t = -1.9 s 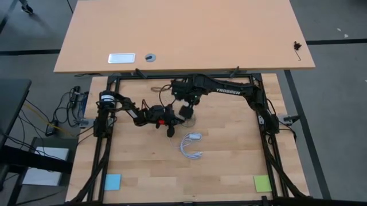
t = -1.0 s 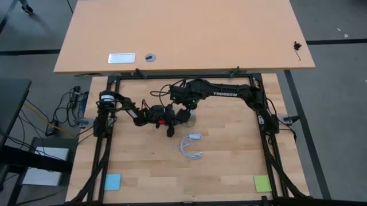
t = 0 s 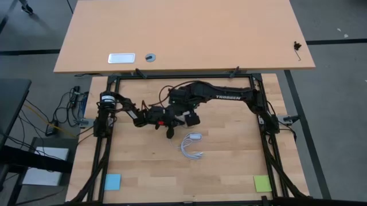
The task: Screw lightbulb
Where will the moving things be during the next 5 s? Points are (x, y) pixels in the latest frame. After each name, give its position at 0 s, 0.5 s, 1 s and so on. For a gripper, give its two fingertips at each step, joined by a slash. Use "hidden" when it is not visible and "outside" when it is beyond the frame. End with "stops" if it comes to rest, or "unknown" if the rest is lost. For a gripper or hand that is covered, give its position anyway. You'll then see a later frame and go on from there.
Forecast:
coiled white power cord with switch: (191, 145) (191, 145) (191, 145) (193, 146) (198, 148) (200, 149) (200, 149) (200, 149) (200, 149) (204, 151) (204, 151)
robot's right gripper: (187, 117)/(184, 105) (185, 114)/(190, 104) (185, 116)/(190, 106) (187, 115)/(189, 106) (188, 117)/(185, 107) (187, 121)/(184, 109) (186, 119)/(189, 107) (186, 116)/(191, 106) (186, 117)/(191, 108) (190, 118)/(187, 109) (186, 120)/(184, 110)

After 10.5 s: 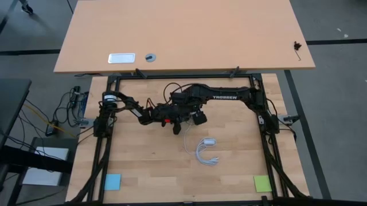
robot's right gripper: (196, 114)/(193, 104) (195, 116)/(192, 105) (191, 110)/(198, 100) (189, 113)/(198, 106) (190, 114)/(195, 106) (195, 115)/(192, 105) (195, 116)/(193, 102) (199, 117)/(203, 104) (190, 111)/(197, 99) (189, 113)/(199, 105) (187, 108)/(199, 101)

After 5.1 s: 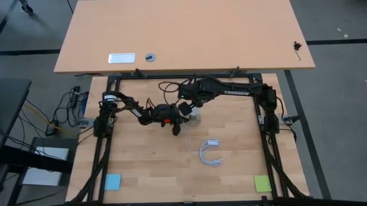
white light bulb: (194, 110) (194, 110) (194, 110) (194, 110) (195, 110) (195, 110) (197, 108) (204, 104) (211, 104) (211, 111) (210, 109)
robot's left gripper: (188, 121)/(188, 121) (188, 121)/(188, 121) (188, 120)/(188, 120) (188, 120)/(188, 120) (188, 121)/(188, 121) (188, 121)/(188, 121) (188, 121)/(188, 121) (188, 121)/(188, 121) (187, 123)/(187, 123) (180, 121)/(180, 121) (176, 118)/(176, 118)
robot's right gripper: (187, 109)/(199, 102) (190, 113)/(198, 106) (194, 115)/(195, 106) (197, 114)/(193, 105) (193, 119)/(193, 107) (191, 116)/(196, 105) (195, 115)/(196, 106) (204, 110)/(205, 100) (211, 105)/(213, 97) (210, 113)/(212, 107) (208, 109)/(210, 103)

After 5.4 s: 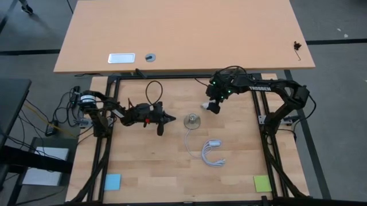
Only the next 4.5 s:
robot's left gripper: (176, 119)/(176, 119) (175, 118)/(175, 118) (170, 116)/(170, 116) (167, 117)/(167, 117) (160, 116)/(160, 116) (160, 116)/(160, 116) (159, 116)/(159, 116) (157, 112)/(157, 112) (158, 111)/(158, 111) (154, 116)/(154, 116)
robot's right gripper: (207, 109)/(210, 100) (209, 110)/(212, 102) (209, 106)/(209, 105) (214, 108)/(214, 108) (222, 109)/(222, 109) (225, 110)/(225, 110) (228, 110)/(228, 110) (228, 109)/(228, 109) (228, 106)/(229, 106) (228, 109)/(228, 109)

